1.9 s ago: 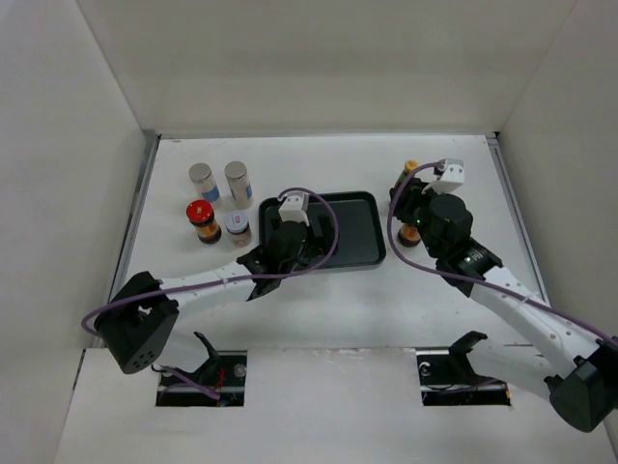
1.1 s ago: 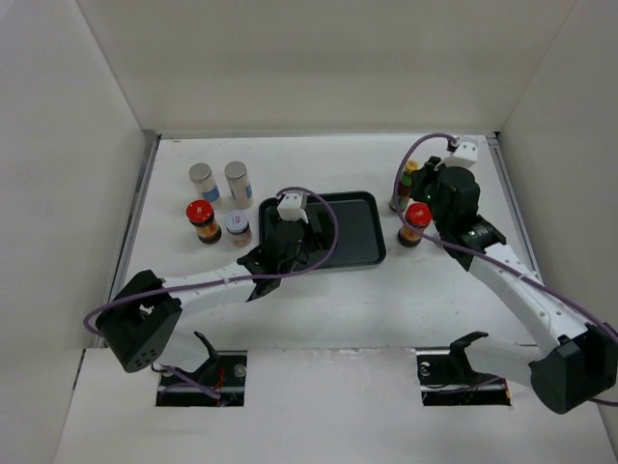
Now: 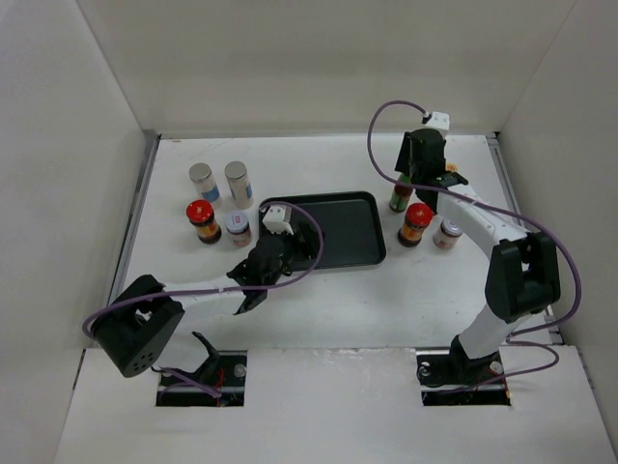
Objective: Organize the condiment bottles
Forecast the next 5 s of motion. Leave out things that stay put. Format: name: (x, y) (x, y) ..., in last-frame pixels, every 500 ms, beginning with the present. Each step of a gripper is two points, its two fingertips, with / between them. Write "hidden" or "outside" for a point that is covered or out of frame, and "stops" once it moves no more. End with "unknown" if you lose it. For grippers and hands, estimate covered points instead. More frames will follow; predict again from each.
yellow-capped sauce bottle: (404, 188) (404, 188) (380, 185) (362, 193) (358, 196) stops
red-lidded jar: (414, 224) (414, 224) (414, 224) (414, 224) (414, 224) (414, 224) (414, 224) (405, 223) (361, 228) (321, 210) (328, 199)
robot's left gripper: (300, 231)/(323, 233) (297, 231)/(319, 231) (298, 230)/(320, 231) (297, 231)/(319, 231) (297, 230)/(319, 230) (297, 230)/(319, 230) (299, 232)/(320, 232) (299, 232)/(320, 231) (288, 227)/(309, 225) (277, 228)/(297, 223) (276, 227)/(296, 222)
robot's right gripper: (405, 158)/(421, 161) (403, 163)/(415, 165) (374, 159)/(387, 159) (358, 171)/(369, 170) (351, 168)/(371, 168) (398, 186)/(406, 188) (406, 212)/(434, 219) (407, 211)/(431, 217) (354, 215)/(379, 212) (307, 205)/(330, 198) (317, 191)/(339, 186)

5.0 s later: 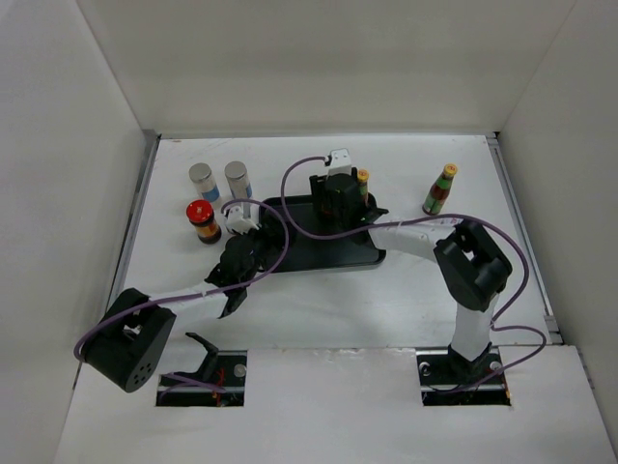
tall blue-labelled shaker: (238, 185) (238, 185) hidden hidden hidden hidden (296, 198) (303, 198) stops
robot's left gripper: (276, 227)/(296, 222) (272, 225)/(292, 220) (246, 175)/(267, 167) (213, 180)/(241, 169) (228, 174)/(248, 168) (246, 154)/(269, 151) (285, 191)/(306, 190) (292, 187)/(313, 188) (286, 181)/(319, 183) (229, 215)/(257, 208) (221, 234)/(249, 227)
robot's right gripper: (317, 191)/(340, 186) (310, 181)/(339, 175) (335, 213)/(339, 212) (325, 225)/(342, 221) (320, 231)/(337, 226) (324, 229)/(340, 224) (352, 214)/(368, 213) (352, 214)/(369, 214) (350, 215)/(371, 214) (357, 216)/(362, 215) (343, 222)/(362, 220)

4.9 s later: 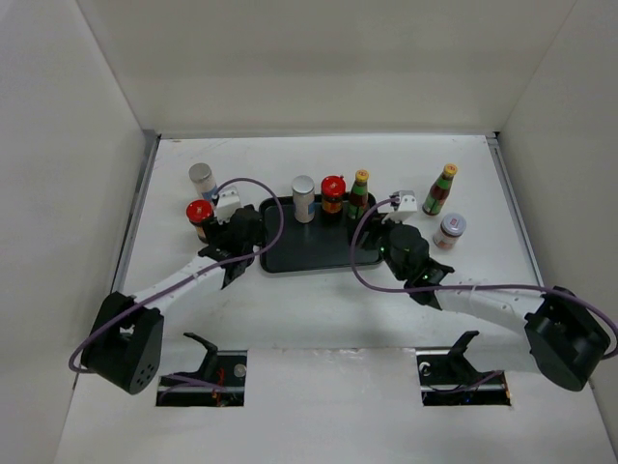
red-lidded jar: (203, 221) (203, 221) (203, 221) (203, 221) (203, 221) (203, 221) hidden hidden hidden (248, 220) (295, 237)
robot's left gripper: (220, 235)/(247, 228) (224, 222)/(247, 215) (224, 221)/(246, 214) (248, 187)/(271, 182) (262, 203)/(284, 200) (253, 193)/(283, 187) (183, 212)/(211, 191) (187, 226)/(214, 207) (188, 221)/(208, 206) (210, 220)/(236, 208) (281, 225)/(306, 223)

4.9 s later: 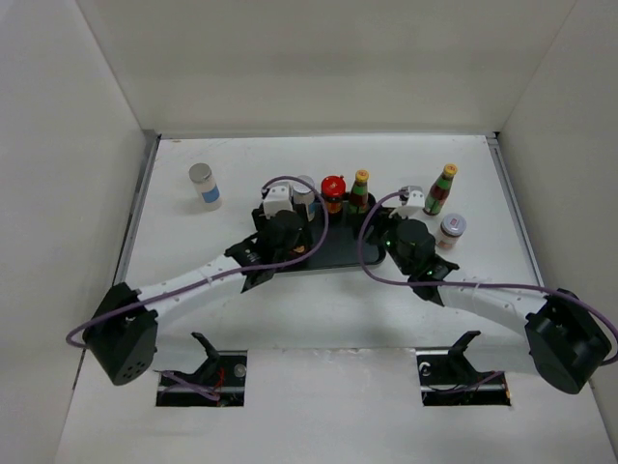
red-lidded jar: (294, 237) (310, 236) stops
tall blue-labelled shaker: (205, 186) (205, 186) (205, 186) (205, 186) hidden hidden hidden hidden (283, 235) stops
robot's left gripper: (278, 225)/(304, 224) (300, 221)/(325, 221) (301, 224)/(327, 226) (276, 203)/(312, 202) (202, 171)/(232, 155) (190, 182)/(216, 167) (209, 190)/(229, 181) (247, 200)/(271, 197) (267, 221)/(289, 220) (264, 223)/(299, 223) (242, 222)/(249, 220)
robot's right gripper: (350, 214)/(368, 215) (354, 214)/(372, 215) (357, 212)/(376, 214) (357, 211)/(378, 213) (357, 209)/(378, 212) (351, 214)/(374, 216) (350, 215)/(373, 217) (350, 215)/(373, 217) (351, 216)/(372, 217) (351, 216)/(373, 217) (376, 185)/(377, 185)

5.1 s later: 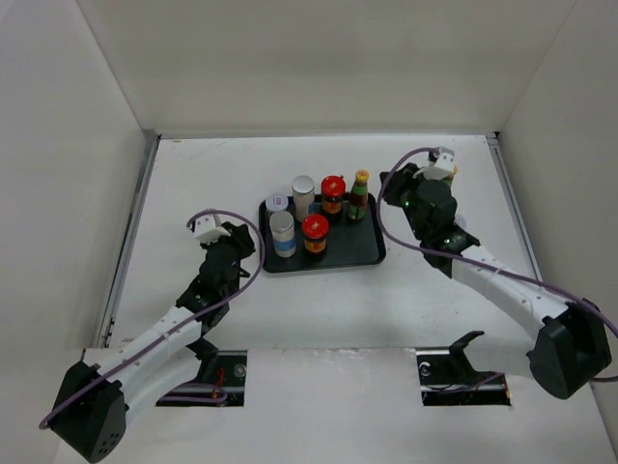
yellow-capped sauce bottle: (439, 189) (439, 189) (439, 189) (439, 191) (417, 202) (370, 222) (339, 230) stops
robot's left gripper: (236, 227)/(243, 224) (227, 239)/(240, 231) (229, 238)/(243, 229) (229, 238)/(244, 228) (228, 238)/(245, 228) (229, 237)/(246, 226) (229, 237)/(247, 226) (230, 238)/(248, 226) stops
robot's right gripper: (383, 172)/(386, 173) (432, 157)/(454, 167) (448, 161)/(467, 170) (446, 165)/(458, 170) (421, 172)/(434, 176) (359, 199)/(372, 199) (335, 206)/(347, 204) (339, 198)/(360, 196) (445, 204)/(471, 218) (441, 224)/(468, 237) (441, 220)/(461, 231)

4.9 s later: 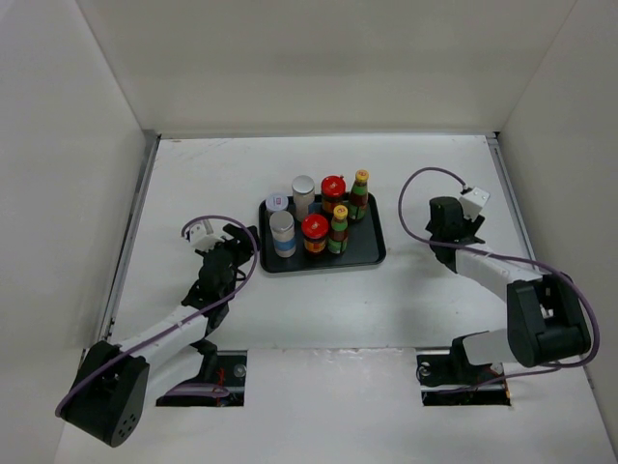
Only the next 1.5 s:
robot's right gripper: (443, 221)/(462, 232) (417, 215)/(439, 223) (362, 224)/(384, 224) (352, 222)/(381, 224)

